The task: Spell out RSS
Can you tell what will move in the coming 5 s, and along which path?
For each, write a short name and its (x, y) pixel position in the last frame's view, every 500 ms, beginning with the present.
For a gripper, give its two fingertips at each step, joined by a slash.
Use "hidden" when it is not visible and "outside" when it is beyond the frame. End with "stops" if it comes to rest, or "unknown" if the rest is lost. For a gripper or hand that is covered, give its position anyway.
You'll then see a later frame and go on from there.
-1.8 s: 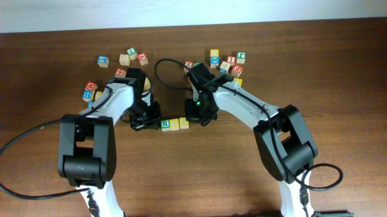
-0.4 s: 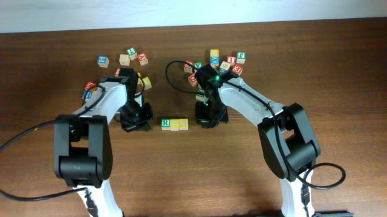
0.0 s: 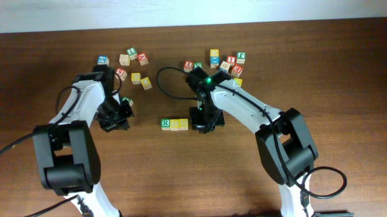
robot's left gripper: (127, 128)/(127, 128) (115, 127)/(123, 123) (100, 124)/(126, 111) (101, 120)/(126, 107) (93, 125)/(122, 111) (77, 140)/(106, 120) (67, 144)/(95, 123) stops
robot's right gripper: (201, 132)/(201, 132) (192, 136)/(192, 136) (202, 106)/(212, 106) (198, 109)/(228, 109) (227, 117)/(264, 115) (192, 125)/(192, 125) (175, 133)/(175, 132) (173, 138)/(174, 138) stops

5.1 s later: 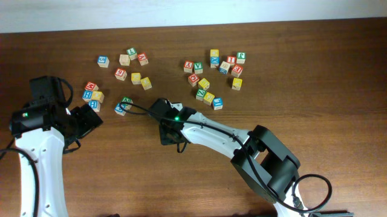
robot's right gripper: (173, 136)/(173, 136) (172, 135)/(172, 135) (172, 134)/(172, 134) (172, 134)/(172, 134) (172, 133)/(172, 133) (174, 135)/(174, 135) (189, 136)/(189, 136) (184, 134)/(185, 134) (186, 135)/(186, 135) (200, 126)/(200, 126) (254, 139)/(263, 140)

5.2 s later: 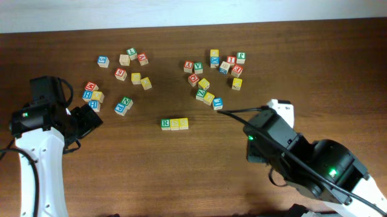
robot's left gripper: (67, 144)/(95, 123) (67, 144)/(95, 123) (78, 123)/(103, 102) (147, 95)/(149, 94) (169, 108)/(169, 108) (163, 115)/(163, 115) (164, 117)/(164, 117) (163, 118)/(163, 118) (163, 118)/(163, 118) (155, 110)/(155, 110) (150, 123)/(150, 123)
robot's right gripper: (256, 137)/(259, 137) (198, 105)/(198, 105) (234, 100)/(234, 100) (233, 102)/(233, 102) (234, 104)/(234, 104) (232, 107)/(232, 107) (232, 107)/(232, 107) (232, 107)/(232, 107) (232, 107)/(232, 107) (232, 107)/(232, 107) (211, 111)/(211, 112)

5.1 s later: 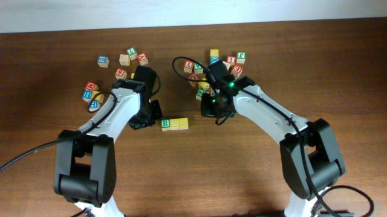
robot's left gripper: (151, 124)/(151, 124) (155, 126)/(155, 126) (156, 126)/(156, 126) (157, 126)/(157, 126) (157, 126)/(157, 126) (156, 126)/(156, 126) (131, 126)/(138, 123) (102, 143)/(135, 129) (101, 172)/(134, 159) stops
robot's right gripper: (207, 112)/(207, 112) (199, 116)/(199, 116) (192, 121)/(192, 121) (187, 124)/(188, 124) (187, 123)/(187, 123) (192, 124)/(195, 124) (203, 113)/(230, 115) (224, 145)/(260, 140) (236, 153)/(273, 149) (229, 150)/(265, 146) (251, 119)/(286, 126)

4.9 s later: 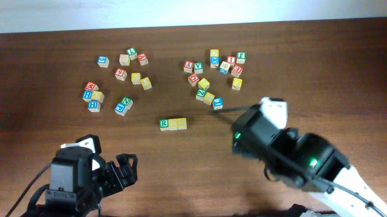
robot's left gripper: (101, 172)/(134, 159) (101, 172)/(134, 159) (101, 172)/(134, 159) (101, 172)/(134, 159) (101, 172)/(134, 159) (101, 172)/(134, 159) (101, 172)/(134, 159) (101, 172)/(134, 159) (101, 172)/(134, 159) (101, 172)/(134, 159) (103, 145)/(138, 139)
robot's right gripper: (241, 130)/(278, 134) (271, 127)/(302, 134) (271, 132)/(301, 133) (276, 126)/(306, 127) (278, 128)/(308, 130) stops

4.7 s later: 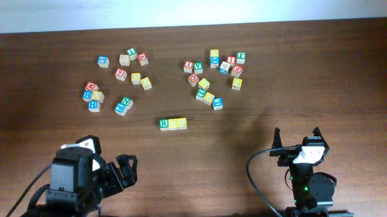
robot's left gripper: (101, 174)/(134, 160) (109, 123)/(145, 126) (110, 122)/(145, 131) (98, 132)/(134, 134) (96, 138)/(130, 137) stops

